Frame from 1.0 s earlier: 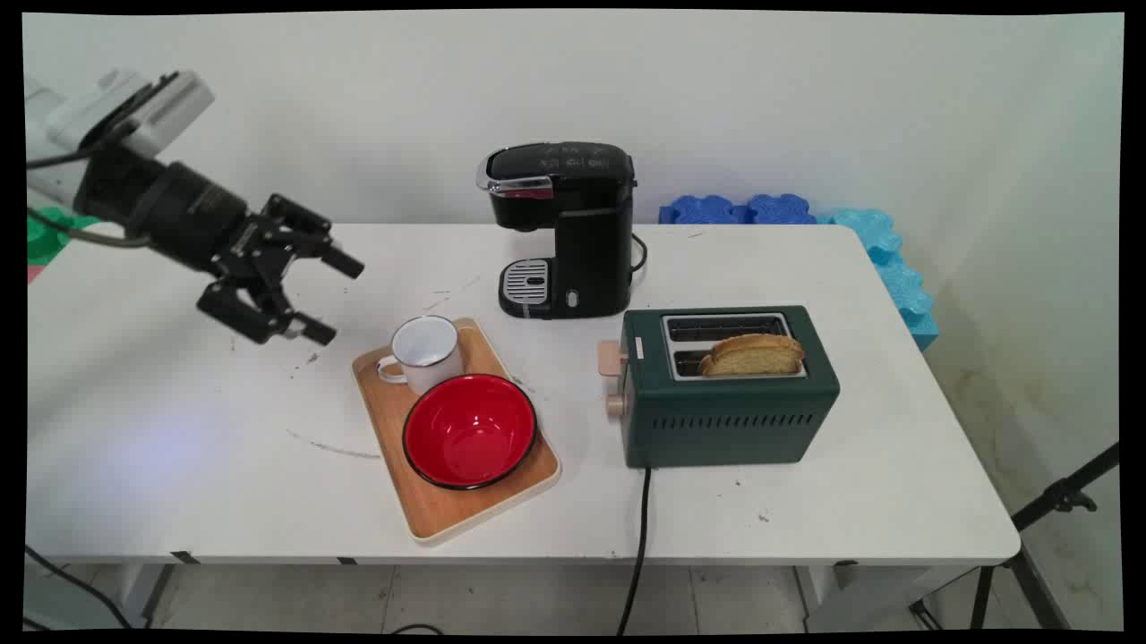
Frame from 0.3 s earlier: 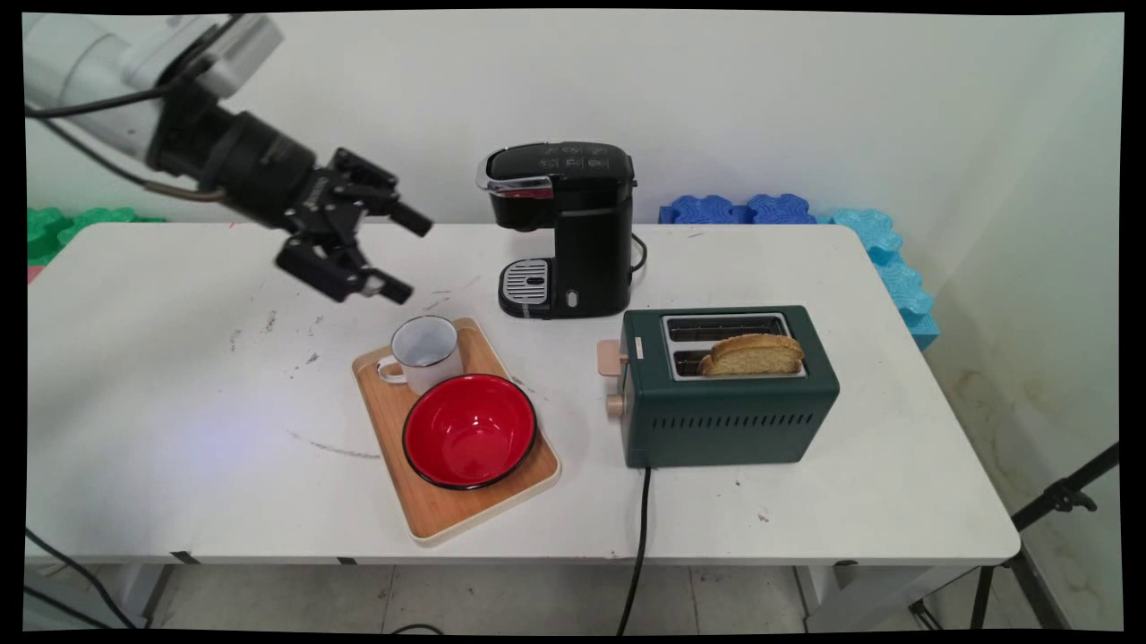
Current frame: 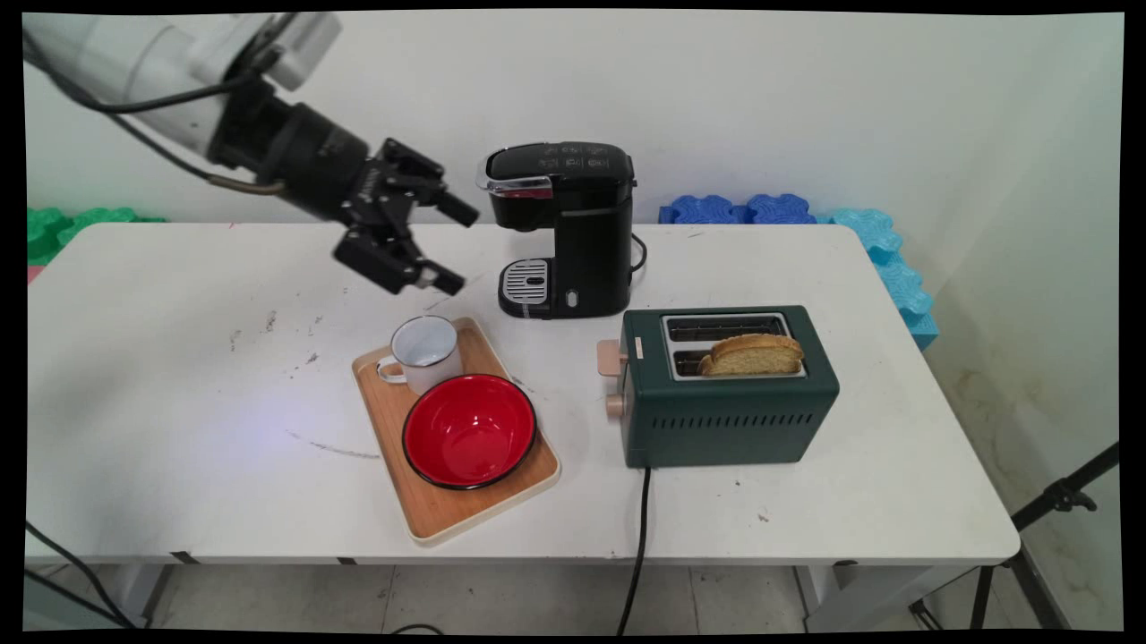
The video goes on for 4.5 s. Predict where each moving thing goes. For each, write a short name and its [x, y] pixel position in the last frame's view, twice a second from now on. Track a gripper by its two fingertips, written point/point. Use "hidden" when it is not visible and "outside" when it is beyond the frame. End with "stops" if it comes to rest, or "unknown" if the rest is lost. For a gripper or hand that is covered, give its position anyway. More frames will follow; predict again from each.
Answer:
pink toaster lever: [611, 358] [611, 358] [611, 358] [611, 358] [611, 359] [611, 360] [611, 370] [610, 380] [609, 387] [609, 390]
black robot gripper: [473, 220]/[460, 283] [535, 234]/[530, 294] [585, 284]/[584, 297] [597, 302]/[594, 312] [608, 319]/[604, 327] [618, 335]/[614, 342] [623, 347]/[618, 354] [626, 358]/[621, 365] [621, 365]/[616, 373] [620, 368]/[614, 376]

